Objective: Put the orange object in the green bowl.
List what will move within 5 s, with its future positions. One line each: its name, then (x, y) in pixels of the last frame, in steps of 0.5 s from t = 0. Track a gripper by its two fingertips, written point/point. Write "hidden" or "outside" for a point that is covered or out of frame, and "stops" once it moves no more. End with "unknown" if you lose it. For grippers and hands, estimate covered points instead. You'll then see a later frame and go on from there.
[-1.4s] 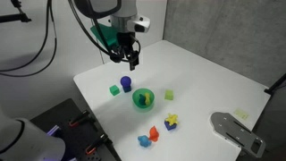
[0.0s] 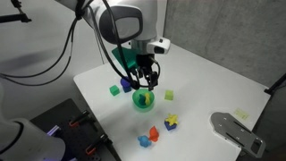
orange toy: (154, 134) (154, 134) (154, 134) (154, 134) (154, 134) (154, 134) (154, 134) (154, 134) (155, 135) (154, 129) (154, 116)
gripper: (150, 90)/(141, 78) (157, 110)/(149, 97) (157, 131)/(149, 117) (158, 144)/(150, 130) (156, 140)/(149, 126) (156, 139)/(150, 126) (157, 141)/(151, 126) (155, 142)/(149, 127) (155, 137)/(152, 131) (152, 130)/(150, 126) (154, 117)/(152, 113)

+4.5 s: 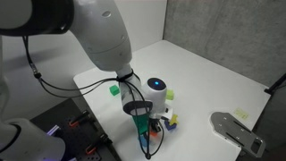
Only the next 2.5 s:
orange toy: (154, 130) (154, 117) (152, 103) (147, 95) (144, 98) (143, 100)
gripper: (152, 131)/(150, 126) (154, 118)/(152, 114) (153, 101)/(151, 98) (144, 94)/(142, 91) (142, 99)/(141, 97) (144, 101)/(139, 94)

